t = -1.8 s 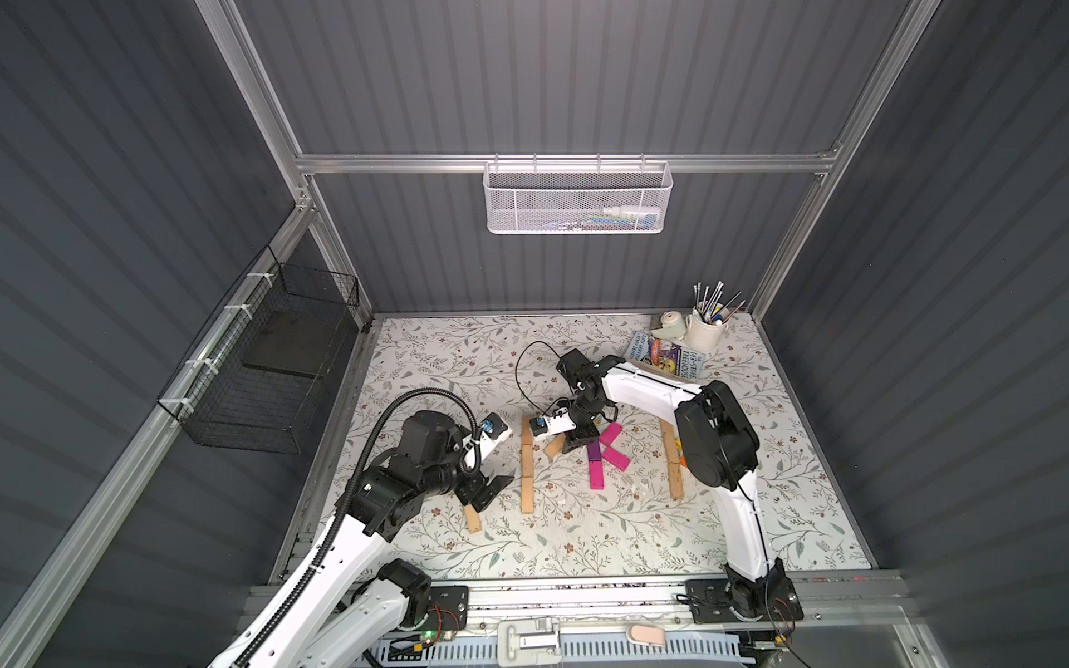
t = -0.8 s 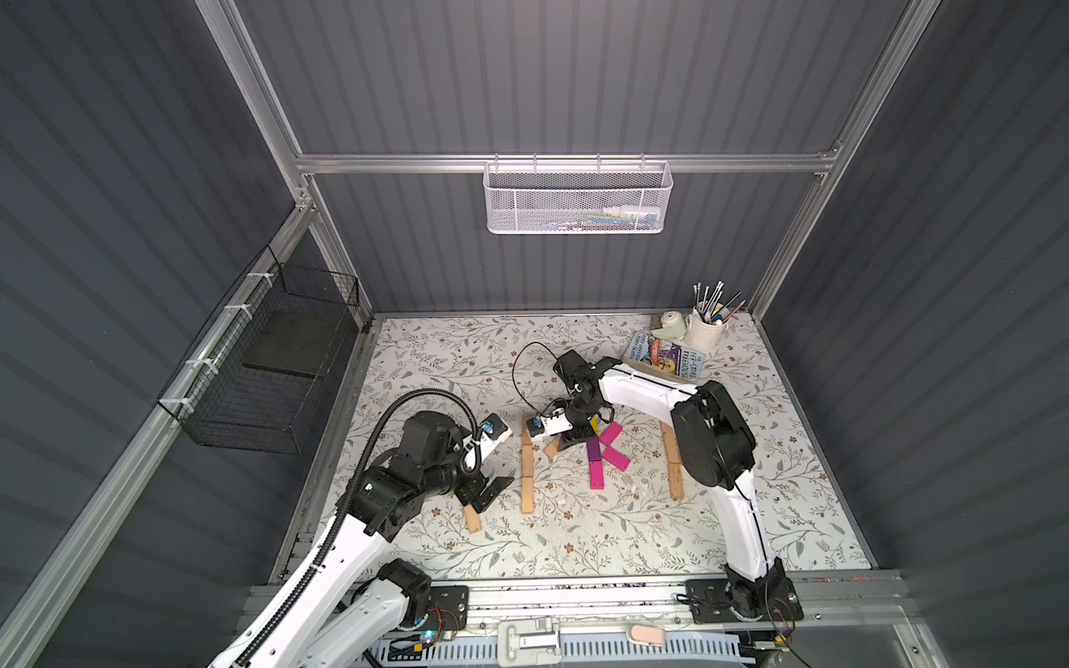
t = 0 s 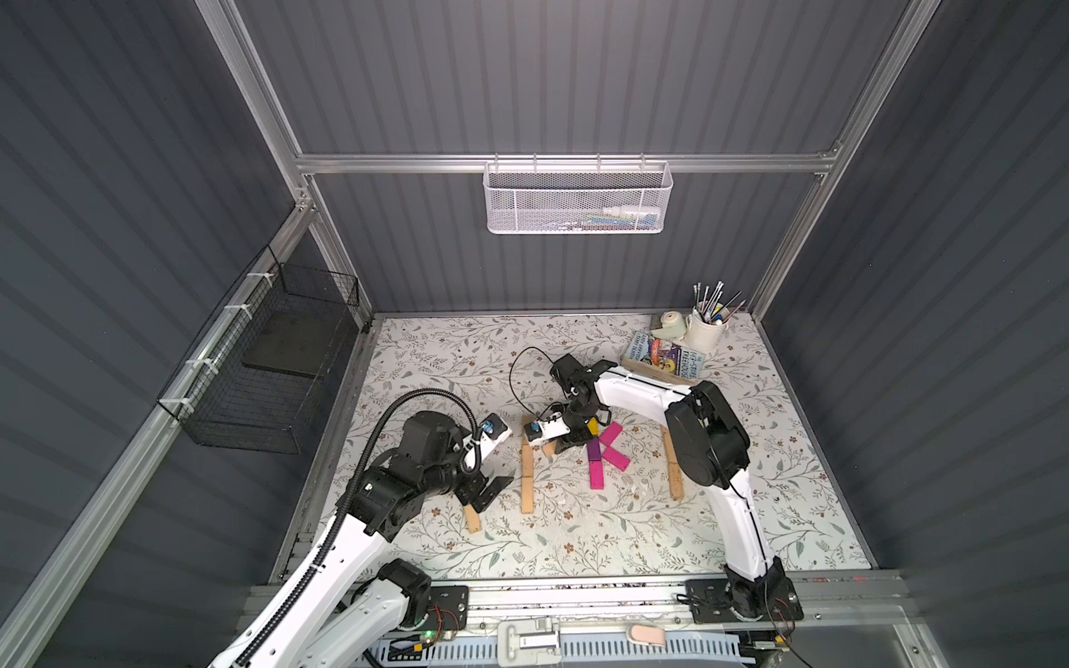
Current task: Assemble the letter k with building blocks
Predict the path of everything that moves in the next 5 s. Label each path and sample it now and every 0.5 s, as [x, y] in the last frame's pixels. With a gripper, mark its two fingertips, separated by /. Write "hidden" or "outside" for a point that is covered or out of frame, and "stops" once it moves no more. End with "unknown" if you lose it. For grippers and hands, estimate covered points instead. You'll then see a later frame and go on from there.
left gripper: [513, 479]/[498, 476] [513, 479]/[498, 476] [513, 479]/[498, 476] [513, 479]/[498, 476] [513, 479]/[498, 476] [513, 479]/[498, 476] [513, 479]/[498, 476] [512, 479]/[498, 476] [504, 470]/[495, 458] [488, 467]/[483, 446] [482, 497]/[460, 505]
right gripper: [556, 453]/[550, 438] [553, 451]/[548, 438] [551, 454]/[546, 439] [549, 455]/[544, 440] [547, 457]/[542, 442] [545, 458]/[540, 443] [545, 459]/[540, 444] [545, 461]/[540, 445] [551, 453]/[550, 440] [560, 432]/[569, 428] [570, 421]/[582, 431]

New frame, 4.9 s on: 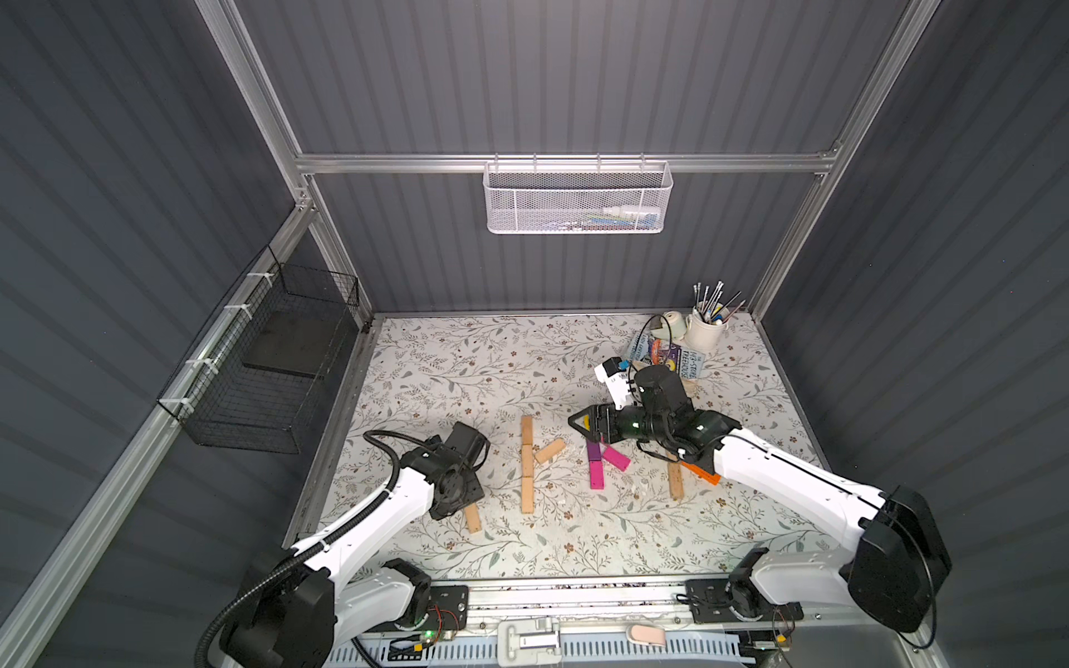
short wooden block: [471, 513] [474, 512] [510, 495] [553, 484] [561, 486] [561, 486] [561, 486] hidden hidden hidden hidden
left gripper: [481, 496]/[459, 504] [485, 501]/[464, 512] [522, 491]/[500, 501] [564, 482]/[542, 490] [577, 479]/[554, 486] [514, 458]/[507, 443] [481, 447]/[477, 428] [491, 451]/[477, 443] [496, 456]/[480, 451] stops
right gripper: [570, 421]/[581, 431] [576, 421]/[586, 432] [595, 416]/[603, 435] [614, 413]/[623, 441] [619, 417]/[629, 445] [588, 452]/[593, 479] [562, 473]/[565, 499] [555, 475]/[560, 501] [552, 480]/[563, 504] stops

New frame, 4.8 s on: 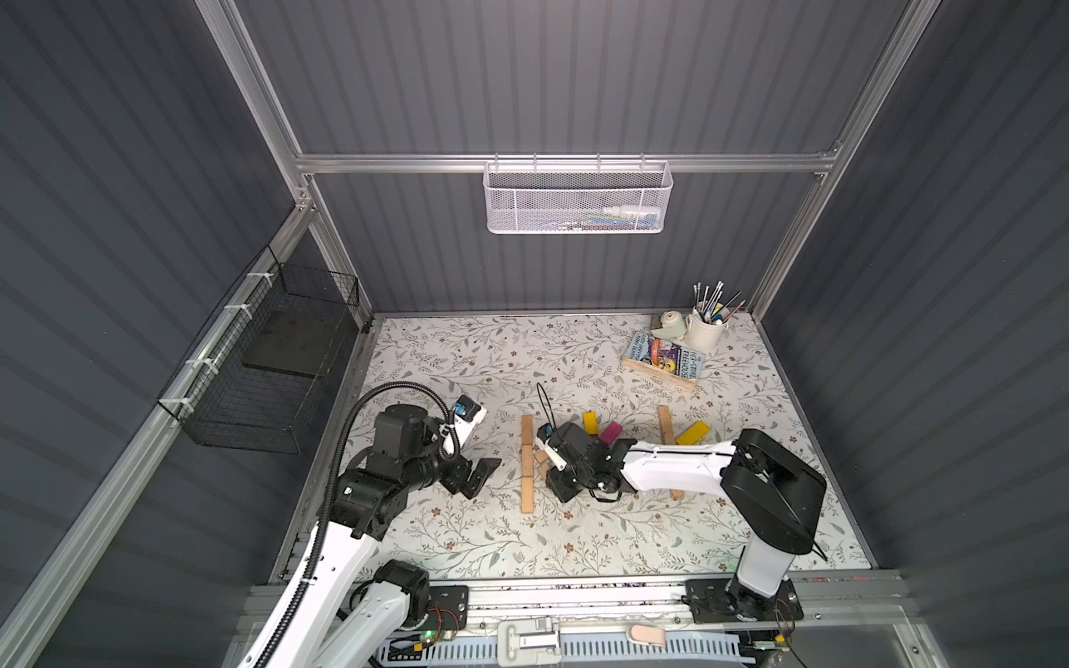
left gripper: [501, 461]/[483, 458] [501, 461]/[483, 458] [502, 460]/[483, 458] [503, 459]/[483, 457] [503, 459]/[483, 456] [503, 459]/[483, 456] [503, 459]/[483, 456] [503, 459]/[483, 456] [501, 455]/[483, 453] [491, 451]/[481, 437] [475, 451]/[475, 420]
right gripper: [546, 479]/[563, 501] [544, 479]/[561, 500] [543, 478]/[561, 499] [543, 478]/[561, 499] [543, 478]/[561, 499] [543, 478]/[561, 499] [542, 478]/[560, 499] [541, 478]/[559, 499] [541, 470]/[560, 491] [593, 435]/[603, 459] [682, 398]/[676, 425]

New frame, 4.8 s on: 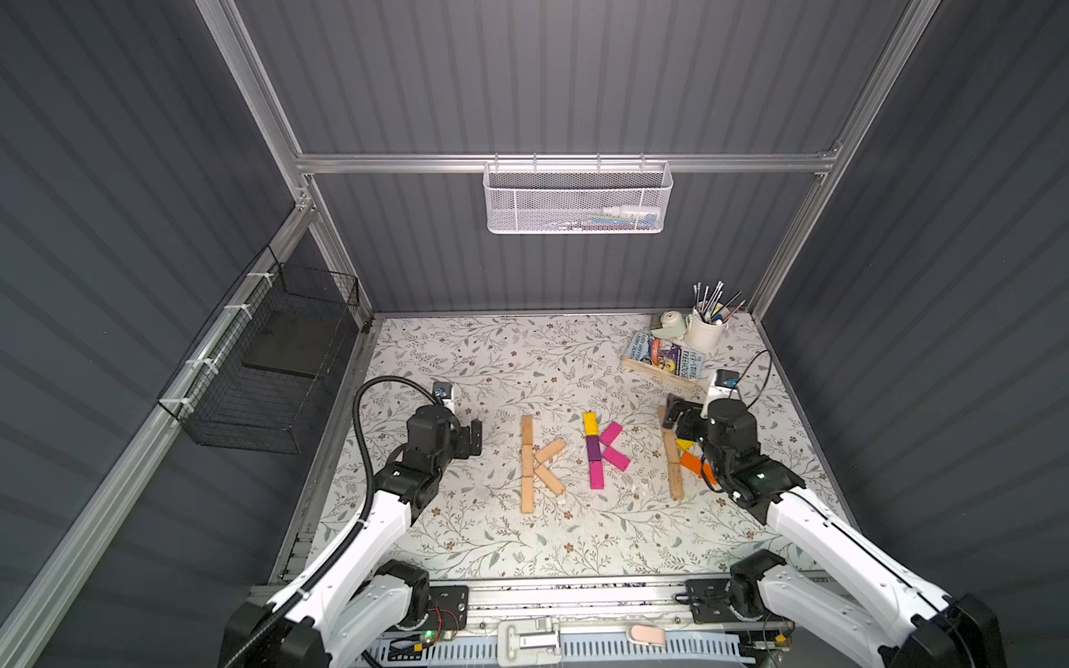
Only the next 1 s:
right gripper: [668, 397]/[663, 426] [703, 400]/[694, 425] [709, 400]/[700, 425]

